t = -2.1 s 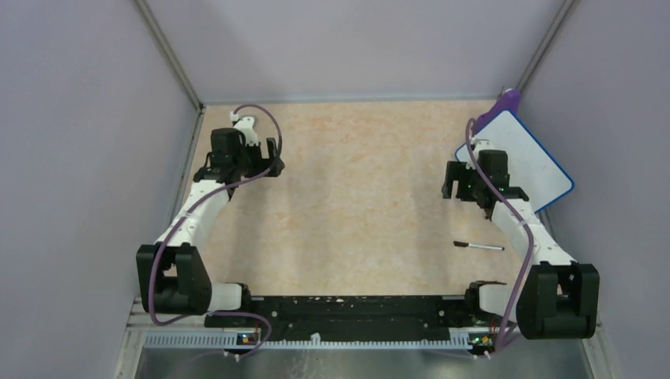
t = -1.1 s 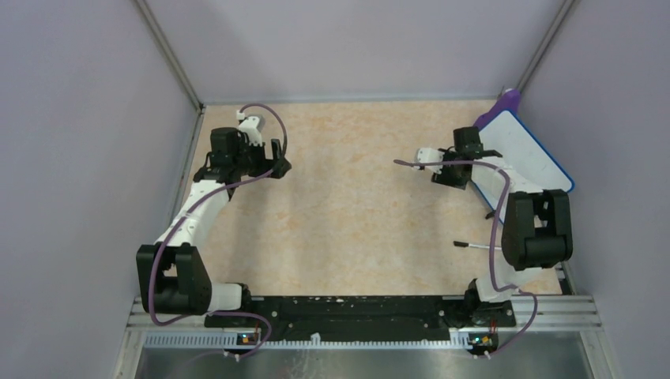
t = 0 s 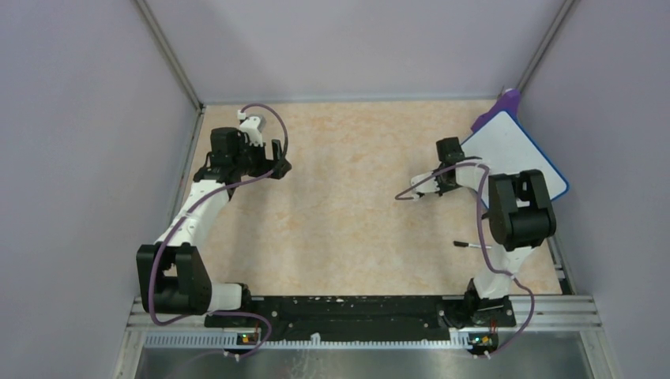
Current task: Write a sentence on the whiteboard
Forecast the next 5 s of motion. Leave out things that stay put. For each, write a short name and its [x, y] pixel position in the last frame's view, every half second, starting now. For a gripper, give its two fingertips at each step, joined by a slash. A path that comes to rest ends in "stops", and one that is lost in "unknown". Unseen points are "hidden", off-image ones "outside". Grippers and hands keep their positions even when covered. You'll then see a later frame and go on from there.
blue-framed whiteboard: [509, 171] [446, 160] [403, 169] [394, 171] [394, 171] [394, 171] [394, 171] [390, 176] [381, 189] [372, 201] [366, 207]
robot's right gripper: [458, 179]/[457, 176] [404, 183]/[401, 181] [365, 206]/[362, 205] [376, 211]/[364, 196] [388, 204]/[398, 193] [408, 217]/[419, 215] [409, 219]/[419, 219] [415, 207]/[423, 206] [420, 203]/[421, 202] [417, 219]/[418, 218] [413, 224]/[415, 222]

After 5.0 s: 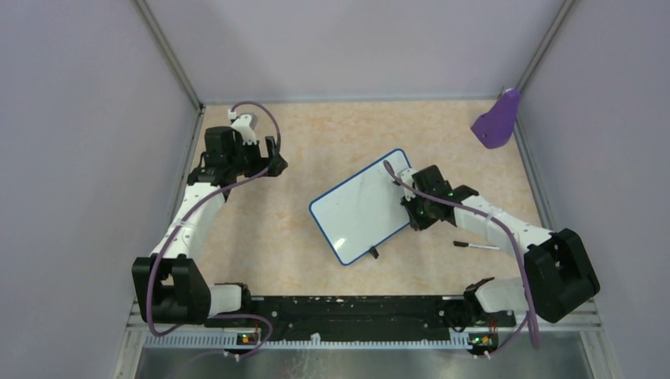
white marker pen: [479, 246] [479, 246] [479, 246] [479, 246] [475, 231] [467, 205] [451, 181] [399, 188] [378, 219] [372, 232] [370, 239]
black marker cap: [461, 244] [461, 244] [461, 244] [461, 244] [457, 227] [450, 197] [434, 170] [385, 174] [364, 203] [358, 215] [357, 222]
robot's left gripper: [261, 164]/[286, 163] [261, 164]/[286, 164] [267, 163]/[291, 168] [277, 166]/[297, 176] [280, 167]/[299, 177] [281, 165]/[299, 176] [281, 134]/[299, 150] [332, 139]/[336, 163] [354, 172]/[345, 207] [360, 208]/[347, 229] [358, 209]/[348, 223]
robot's right gripper: [413, 224]/[415, 223] [406, 233]/[414, 224] [428, 228]/[439, 209] [462, 239]/[466, 225] [462, 249]/[464, 237] [463, 236]/[463, 234] [439, 168]/[440, 166] [381, 177]/[381, 175] [366, 212]/[366, 211] [360, 218]/[359, 217] [357, 226]/[357, 225]

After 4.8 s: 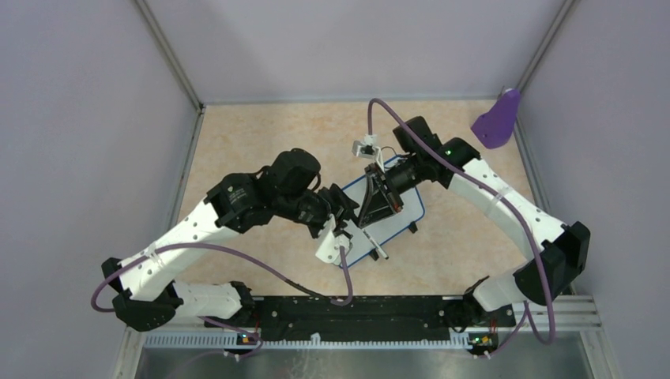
white marker pen: [371, 238] [371, 239] [375, 226] [368, 188] [373, 183] [379, 185] [382, 187] [384, 188] [403, 171] [411, 183] [415, 196]
black marker cap: [357, 221] [356, 223] [355, 218] [346, 190] [349, 187] [356, 188] [360, 190] [360, 191] [336, 174] [294, 177] [279, 208]
robot's left gripper: [359, 207]/[347, 224] [359, 215]/[353, 223] [352, 218]/[352, 218] [336, 187]/[336, 187] [344, 190]/[344, 190] [354, 191]/[354, 191] [357, 191]/[357, 191] [357, 195]/[357, 195] [336, 178]/[336, 178] [290, 177]/[290, 177] [276, 217]/[276, 217]
robot's right gripper: [358, 225]/[357, 223] [357, 227]/[356, 226] [365, 213]/[361, 205] [394, 171]/[396, 165] [383, 181]/[384, 176] [379, 187]/[379, 183] [375, 190]/[376, 187] [375, 191]/[375, 190] [398, 172]/[398, 171] [411, 185]/[412, 184] [416, 198]/[417, 198]

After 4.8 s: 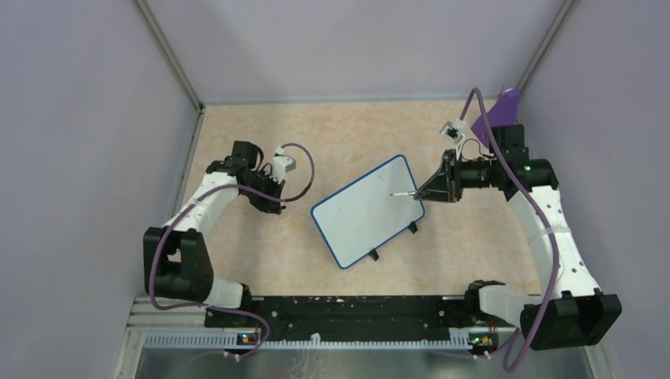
blue-framed whiteboard: [367, 211] [367, 211] [367, 211] [367, 211] [367, 211] [371, 211] [374, 207] [375, 200] stops
white marker pen: [415, 194] [417, 200] [420, 203] [420, 201] [420, 198] [421, 199] [422, 200] [423, 202] [421, 204] [415, 207] [411, 207]
robot's left gripper: [279, 211]/[279, 211] [276, 221]/[276, 221] [274, 213]/[286, 221] [300, 155]/[308, 165] [342, 182]/[345, 188] [357, 191]/[357, 191] [361, 185]/[361, 185] [363, 178]/[363, 178] [368, 178]/[370, 180] [338, 162]/[345, 170] [346, 178]/[351, 184]
robot's right gripper: [415, 194]/[415, 193] [418, 202]/[418, 201] [420, 204]/[420, 203] [419, 201]/[420, 200] [418, 200]/[419, 198] [421, 200]/[422, 199] [422, 201]/[422, 199] [421, 203]/[422, 202] [421, 204]/[422, 202] [417, 211]/[417, 210] [408, 208]/[409, 207]

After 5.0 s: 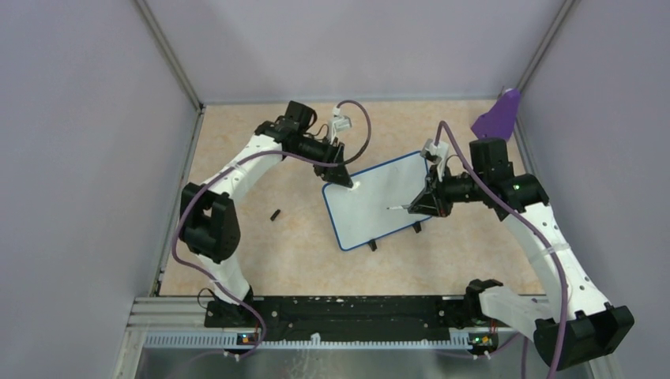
blue-framed whiteboard: [379, 202] [384, 206] [385, 207] [387, 209] [387, 210] [385, 210] [385, 211] [390, 213] stops
white marker pen: [410, 207] [409, 208] [401, 217] [398, 218] [395, 219] [394, 218] [391, 216] [390, 215] [386, 211] [376, 206] [366, 203]
robot's left gripper: [348, 180]/[353, 185] [363, 192]/[363, 192] [363, 193]/[363, 193] [364, 198]/[364, 198] [363, 204]/[365, 206] [336, 188]/[342, 191] [344, 196]/[346, 198] [357, 194]/[357, 194] [352, 187]/[355, 190] [346, 187]/[347, 189] [346, 191]/[347, 191]
robot's right gripper: [409, 208]/[409, 206] [408, 209]/[408, 208] [400, 217]/[400, 216] [393, 219]/[394, 217] [393, 219]/[393, 218] [391, 218]/[392, 217] [390, 216]/[390, 214] [389, 216]/[389, 214] [387, 210]/[388, 209] [374, 209]/[375, 207] [365, 204]/[366, 202]

